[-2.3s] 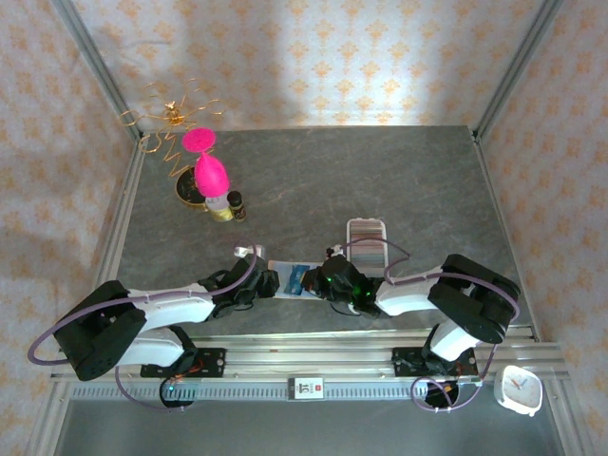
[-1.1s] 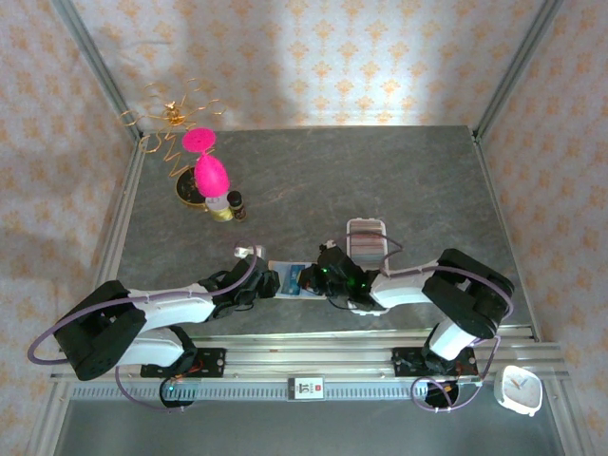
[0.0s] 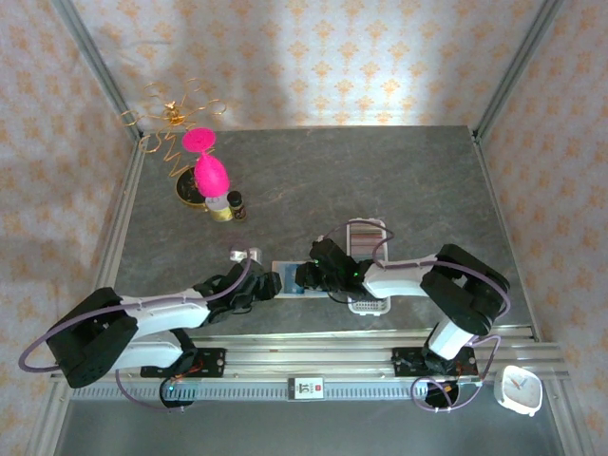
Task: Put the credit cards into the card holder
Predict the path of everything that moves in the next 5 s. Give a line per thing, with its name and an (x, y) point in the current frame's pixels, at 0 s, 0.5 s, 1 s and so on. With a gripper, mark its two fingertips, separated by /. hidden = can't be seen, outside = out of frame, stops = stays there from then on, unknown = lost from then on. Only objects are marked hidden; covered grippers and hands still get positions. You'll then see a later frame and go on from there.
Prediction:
beige card holder: (301, 279) (301, 279) (297, 281) (294, 281) (294, 282) (295, 281) (293, 282) (286, 285) (282, 287) stops
blue credit card: (294, 278) (292, 278) (286, 280) (282, 280) (282, 281) (281, 281) (279, 281) (272, 285) (266, 287) stops
robot's left gripper: (265, 281)/(278, 279) (266, 281)/(278, 279) (267, 282)/(278, 280) (267, 281)/(276, 279) (270, 281)/(276, 280) (272, 280)/(274, 280) (271, 279)/(272, 279) (261, 284)/(262, 284) (255, 284)/(256, 284) stops
robot's right gripper: (298, 276)/(305, 277) (303, 277)/(304, 277) (296, 278)/(297, 279) (292, 279)/(292, 279) (292, 279)/(292, 280) (291, 279)/(292, 279) (289, 279)/(292, 279) (303, 268)/(313, 269) (322, 271)/(333, 273) (322, 279)/(327, 280) (323, 280)/(323, 280)

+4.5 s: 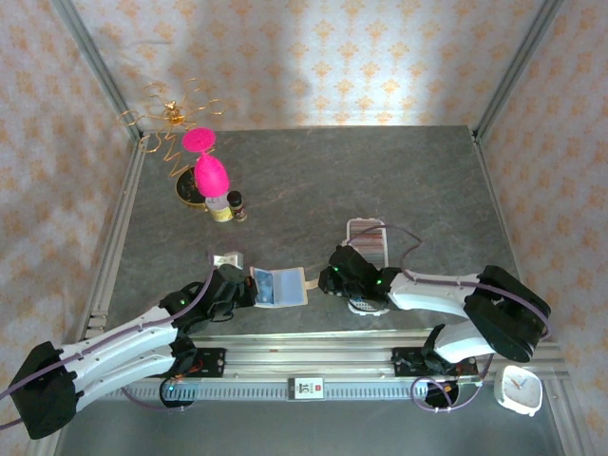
blue credit card: (264, 288) (264, 288) hidden hidden hidden hidden (286, 288) stops
robot's left gripper: (254, 284)/(254, 284) (254, 284)/(254, 284) (270, 280)/(277, 279) (293, 286)/(297, 286) (296, 285)/(296, 285) (281, 283)/(281, 283) (275, 284)/(275, 284) (267, 286)/(267, 286) (254, 289)/(254, 289) (259, 294)/(259, 294) (271, 287)/(272, 287)
robot's right gripper: (322, 279)/(327, 280) (323, 280)/(323, 280) (319, 282)/(319, 282) (318, 282)/(318, 282) (317, 281)/(317, 281) stops

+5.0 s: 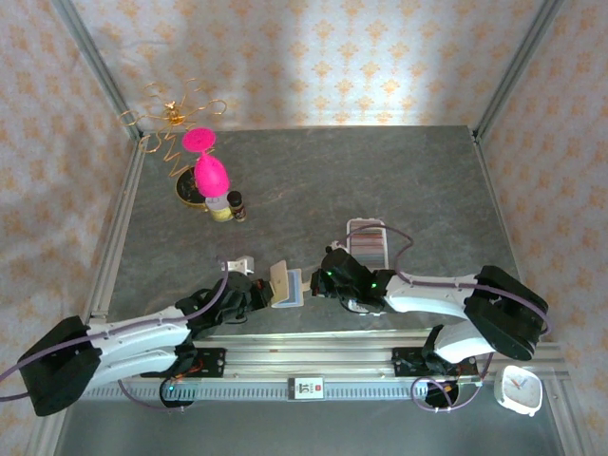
robot's left gripper: (272, 287)/(272, 287) (281, 289)/(281, 289) (282, 289)/(283, 289) (282, 289)/(283, 289) (282, 289)/(283, 289) (283, 289)/(283, 289) (282, 289)/(282, 289) (259, 271)/(264, 270) (228, 240)/(252, 229) (200, 233)/(231, 219) (178, 241)/(212, 226)
robot's right gripper: (313, 281)/(313, 281) (311, 281)/(311, 281) (299, 283)/(299, 283) (297, 284)/(297, 284) (294, 284)/(294, 284) (292, 284)/(292, 284) (292, 285)/(292, 285) (288, 280)/(295, 281) (292, 240)/(308, 238) (330, 227)/(363, 216) (362, 217)/(402, 211)

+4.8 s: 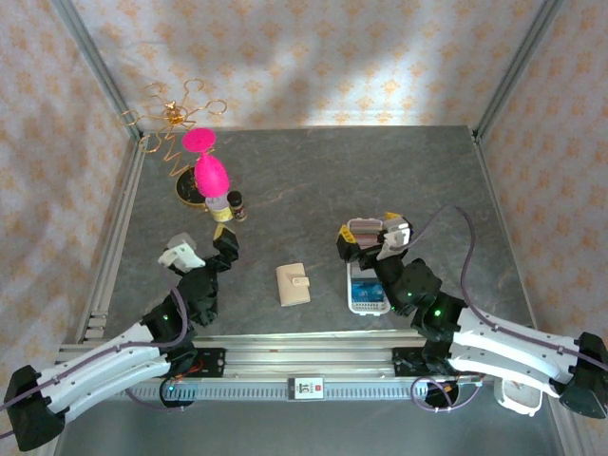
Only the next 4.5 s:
robot's left gripper: (188, 239)/(220, 225) (167, 240)/(203, 223) (157, 236)/(192, 217) (147, 242)/(181, 221) (151, 236)/(183, 217) (148, 225)/(180, 206) (159, 217)/(192, 204) stops
robot's right gripper: (346, 225)/(385, 214) (413, 200)/(452, 210) (435, 199)/(472, 215) (438, 213)/(470, 230) (425, 211)/(456, 224) (423, 205)/(454, 218) stops

